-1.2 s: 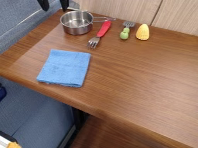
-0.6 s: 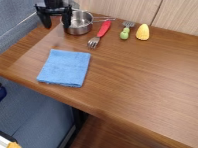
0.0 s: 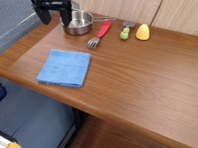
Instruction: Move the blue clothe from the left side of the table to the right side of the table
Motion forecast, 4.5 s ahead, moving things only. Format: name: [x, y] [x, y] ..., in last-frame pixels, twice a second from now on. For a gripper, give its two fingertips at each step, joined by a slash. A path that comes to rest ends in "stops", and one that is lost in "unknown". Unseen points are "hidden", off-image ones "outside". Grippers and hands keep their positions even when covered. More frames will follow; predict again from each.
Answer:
blue cloth: [65, 68] [65, 68] [64, 67] [65, 67] [87, 65] [111, 62] [123, 56] [126, 56] [128, 58] [128, 58]
black robot gripper: [46, 24]/[66, 27] [47, 47]/[66, 52] [50, 59]/[67, 67] [53, 69]/[69, 78] [75, 66]/[92, 75] [99, 62]/[116, 71] [112, 57]/[130, 65] [114, 55]/[131, 62] [113, 43]/[131, 49] [101, 31]/[120, 37]

